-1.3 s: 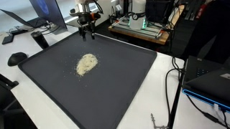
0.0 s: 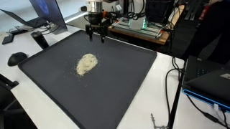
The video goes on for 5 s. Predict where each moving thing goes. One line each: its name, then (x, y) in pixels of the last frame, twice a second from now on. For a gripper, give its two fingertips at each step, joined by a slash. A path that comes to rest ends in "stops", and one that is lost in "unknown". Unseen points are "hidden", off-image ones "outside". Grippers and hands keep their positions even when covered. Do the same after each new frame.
gripper: (92, 41)/(102, 43) (90, 42)/(101, 45) (88, 41)/(99, 45) (90, 41)/(103, 46) (93, 41)/(106, 46) (97, 44)/(110, 49) (93, 49)/(107, 54) (86, 57)/(101, 60) (85, 64)/(100, 64) (86, 64)/(100, 63) (86, 65)/(100, 62)

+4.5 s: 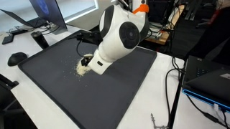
gripper: (85, 65)/(100, 63) (86, 64)/(100, 62) (87, 67)/(101, 63) (87, 67)/(101, 63) (87, 66)/(101, 62) (82, 60)/(97, 57) (80, 50)/(96, 49) (86, 39)/(100, 38) (94, 28)/(107, 26) (96, 21)/(110, 20) (95, 20)/(108, 20)

